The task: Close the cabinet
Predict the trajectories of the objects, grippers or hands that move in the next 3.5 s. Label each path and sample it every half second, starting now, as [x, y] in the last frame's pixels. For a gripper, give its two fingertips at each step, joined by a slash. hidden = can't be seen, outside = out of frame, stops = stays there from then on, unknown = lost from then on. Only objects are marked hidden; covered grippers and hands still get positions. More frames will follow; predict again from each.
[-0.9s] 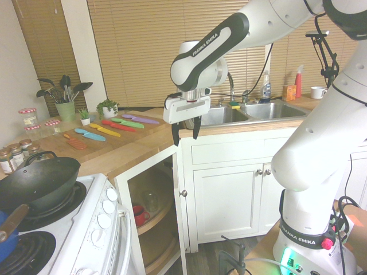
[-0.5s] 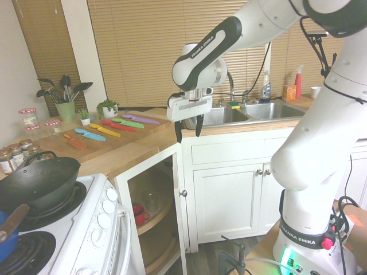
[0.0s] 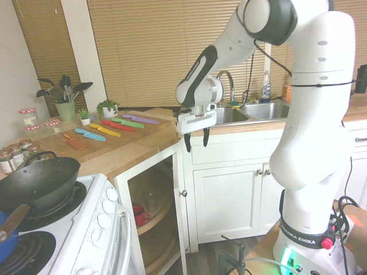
robot gripper: [189, 152]/[205, 147] [189, 168]/[204, 161] [190, 177]/[203, 170] [192, 178]/[202, 172] [192, 178]/[198, 173] [187, 178]/[192, 175] [183, 178]/[186, 176] [181, 178]/[183, 176]

